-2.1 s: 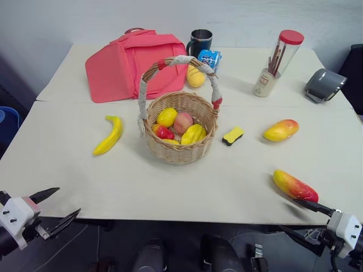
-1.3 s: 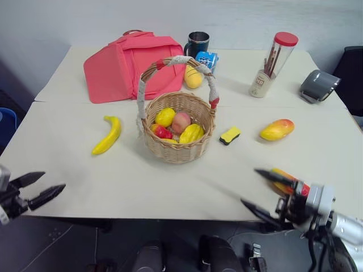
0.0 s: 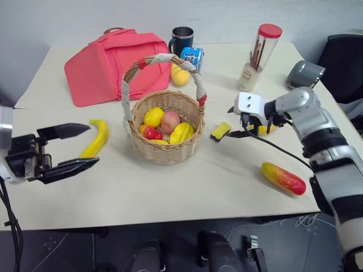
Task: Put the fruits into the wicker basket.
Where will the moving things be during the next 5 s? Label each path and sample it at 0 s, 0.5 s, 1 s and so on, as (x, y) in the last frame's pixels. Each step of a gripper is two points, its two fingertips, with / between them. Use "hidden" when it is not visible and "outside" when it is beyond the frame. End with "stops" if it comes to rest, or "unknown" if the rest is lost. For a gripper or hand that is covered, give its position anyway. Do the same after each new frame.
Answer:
yellow and black sponge eraser: (221, 131) (219, 132) (255, 117) (301, 98) (324, 145) (324, 148) (331, 155) hidden hidden hidden (327, 152)
yellow banana: (97, 140) (95, 139) (98, 139) (102, 138) (98, 141) (98, 140) (102, 138) (102, 138) (97, 141) (95, 143) (164, 119)
yellow-orange mango: (265, 124) (265, 123) (268, 123) (273, 124) (266, 121) (266, 122) (271, 126) stops
left gripper: (91, 127)/(100, 159) (121, 152)/(129, 188) (128, 152)/(136, 186) (135, 155)/(145, 185) (142, 150)/(150, 181) (93, 156)/(104, 175) (34, 169)/(38, 171) (74, 138)/(90, 147) (91, 143)/(101, 151) (86, 151)/(95, 160) (150, 123)/(160, 135)
right gripper: (227, 112)/(225, 135) (223, 123)/(221, 145) (255, 110)/(253, 127) (296, 94)/(294, 104) (318, 138)/(313, 143) (313, 119)/(296, 142) (244, 122)/(231, 157) (241, 113)/(227, 152) (246, 121)/(235, 155) (259, 135)/(248, 160) (256, 142)/(248, 166)

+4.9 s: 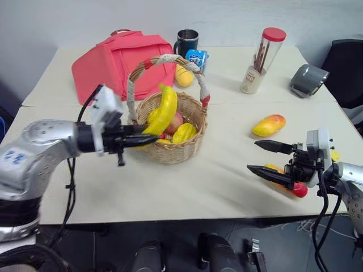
yellow and black sponge eraser: (328, 153) (326, 150) (331, 156) (316, 147) (326, 152) (313, 144) (320, 147) (320, 148) (317, 146) (316, 146) hidden
yellow banana: (161, 118) (176, 122) (189, 124) (174, 127) (183, 126) (171, 126) (176, 126) (176, 125) (173, 126) stops
long red and yellow mango: (286, 181) (285, 180) (290, 183) (277, 176) (284, 181) (222, 162) (157, 112) (155, 120) stops
yellow-orange mango: (269, 126) (268, 125) (274, 128) (259, 124) (269, 126) (256, 122) (264, 123) (264, 124) (260, 123) (260, 122) (260, 119)
wicker basket: (169, 121) (168, 121) (176, 121) (160, 124) (170, 123) (156, 124) (163, 122) (163, 123) (160, 123) stops
left gripper: (151, 128)/(160, 137) (149, 105)/(161, 129) (149, 158)/(150, 189) (155, 152)/(158, 184) (151, 155)/(158, 189) (134, 155)/(145, 185) (115, 149)/(132, 171) (123, 141)/(140, 165) (132, 136)/(146, 162) (141, 133)/(153, 160) (143, 135)/(157, 162)
right gripper: (254, 142)/(247, 166) (264, 143)/(252, 168) (355, 220)/(335, 217) (361, 218)/(340, 230) (281, 173)/(272, 192) (219, 150)/(213, 168) (154, 90)/(142, 114) (248, 120)/(233, 145) (271, 118)/(256, 141) (270, 107)/(259, 131) (256, 112)/(252, 126)

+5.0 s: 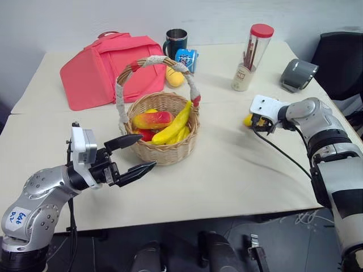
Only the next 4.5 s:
yellow and black sponge eraser: hidden hidden (319, 146) hidden (314, 142) (316, 143) hidden (323, 148) (335, 158) (337, 159)
yellow banana: (173, 125) (173, 125) (173, 125) (168, 125) (167, 126) (193, 127) (250, 122) (290, 117) (291, 118) (295, 120)
long red and yellow mango: (153, 120) (153, 120) (151, 121) (147, 121) (148, 120) (178, 116) (244, 110) (298, 106) (297, 107) (296, 109)
yellow-orange mango: (260, 119) (211, 111) (167, 109) (164, 128) (164, 133) (188, 131) (238, 121) (274, 111) (274, 112) (276, 114)
wicker basket: (160, 122) (160, 122) (159, 122) (154, 123) (155, 123) (188, 121) (250, 117) (293, 114) (293, 115) (295, 117)
left gripper: (143, 135)/(157, 162) (120, 140)/(138, 162) (102, 142)/(123, 161) (102, 140)/(123, 160) (104, 137)/(125, 157) (109, 137)/(129, 158) (119, 133)/(137, 154) (127, 127)/(142, 149) stops
right gripper: (256, 112)/(252, 126) (205, 101)/(201, 120) (161, 89)/(155, 117) (207, 91)/(201, 116) (187, 95)/(182, 111) (206, 102)/(205, 108) (271, 103)/(269, 108) (315, 105)/(310, 108) (322, 106)/(311, 110) (345, 111)/(314, 117)

